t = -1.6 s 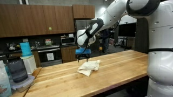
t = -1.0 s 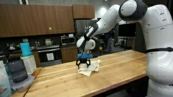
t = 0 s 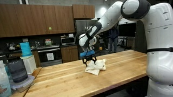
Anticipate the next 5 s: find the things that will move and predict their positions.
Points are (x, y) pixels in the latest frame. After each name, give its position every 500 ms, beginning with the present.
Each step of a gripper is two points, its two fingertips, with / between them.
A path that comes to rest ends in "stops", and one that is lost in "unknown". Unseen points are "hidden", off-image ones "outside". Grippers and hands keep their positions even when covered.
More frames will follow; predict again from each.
cream cloth towel: (96, 67) (96, 67) (96, 67) (94, 68) (90, 69) (87, 71) (86, 71) (86, 71) (87, 71) (89, 71) (89, 71)
gripper: (95, 65)/(87, 67) (97, 60)/(90, 61) (102, 61)/(96, 62) (99, 66)/(92, 66) (91, 68)/(84, 67) (87, 64)/(80, 63) (83, 66)/(75, 65) (87, 69)/(78, 69) (92, 70)/(84, 72) (95, 68)/(87, 71) (93, 64)/(85, 67)

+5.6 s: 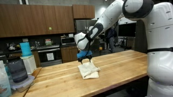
gripper: (90, 62)/(83, 64) (87, 65)/(79, 66) (87, 65)/(80, 66) (89, 66)/(82, 67) (90, 68)/(83, 69) (91, 69)/(84, 70) (90, 66)/(82, 68) (87, 60)/(79, 61) (85, 56)/(76, 56) (88, 55)/(79, 55) (95, 58)/(87, 59)

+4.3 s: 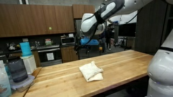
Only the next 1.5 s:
gripper: (86, 55)/(77, 55) (92, 56)/(84, 57) (99, 61)/(92, 64) (101, 62)/(93, 65)

